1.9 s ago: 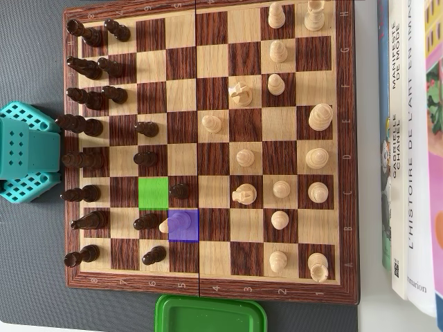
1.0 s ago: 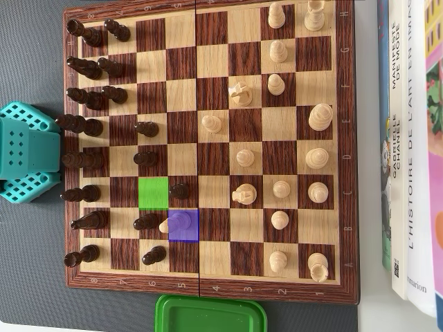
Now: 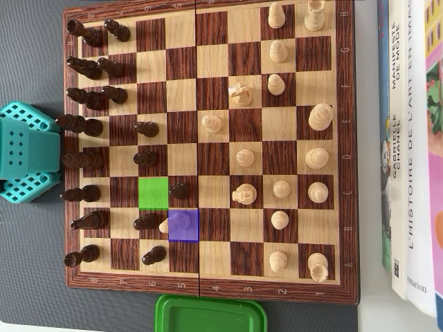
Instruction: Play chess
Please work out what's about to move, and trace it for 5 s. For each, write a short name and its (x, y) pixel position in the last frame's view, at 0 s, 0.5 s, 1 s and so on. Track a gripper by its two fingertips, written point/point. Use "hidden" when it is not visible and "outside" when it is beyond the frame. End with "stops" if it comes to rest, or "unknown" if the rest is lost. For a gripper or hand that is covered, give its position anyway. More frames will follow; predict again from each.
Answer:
gripper: outside outside outside (36, 119)/(30, 147) (128, 161)/(126, 179) (114, 198)/(112, 214) (133, 201)/(132, 216) (156, 208)/(156, 222) (158, 207)/(158, 229) (169, 220)/(168, 242) (168, 220)/(168, 242)

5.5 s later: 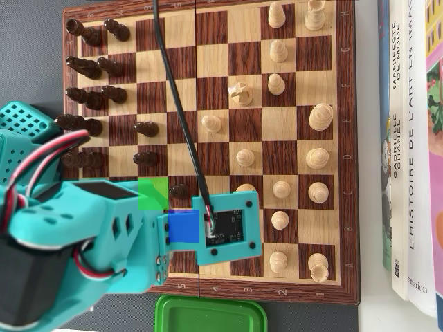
gripper: (170, 213)/(171, 234) (168, 213)/(169, 234) (168, 211)/(169, 232) (168, 211)/(169, 226) (174, 214)/(174, 220) (174, 214)/(174, 219) (174, 215)/(174, 219) (172, 216)/(172, 221) (145, 210)/(146, 215) (135, 197)/(135, 202) (134, 182)/(135, 186)

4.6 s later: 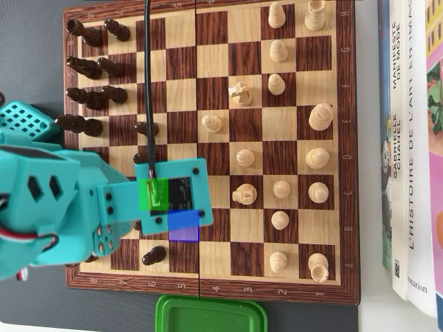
gripper: (133, 194)/(133, 199) (137, 182)/(137, 187) (137, 182)/(137, 186) (140, 181)/(141, 186) (140, 183)/(140, 188) (142, 184)/(143, 188) (142, 184)/(142, 188) (141, 183)/(142, 189) (141, 183)/(143, 196) stops

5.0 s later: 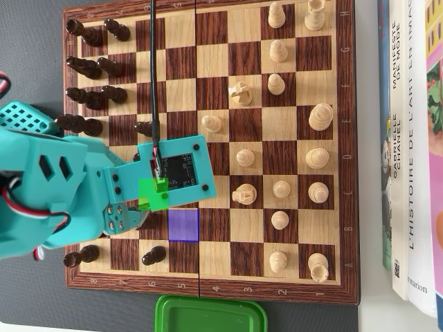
gripper: (141, 184)/(143, 197) (134, 184)/(136, 198) (130, 186)/(131, 201) (147, 185)/(147, 201) (180, 156)/(178, 176) (98, 115)/(99, 146) outside outside outside outside outside

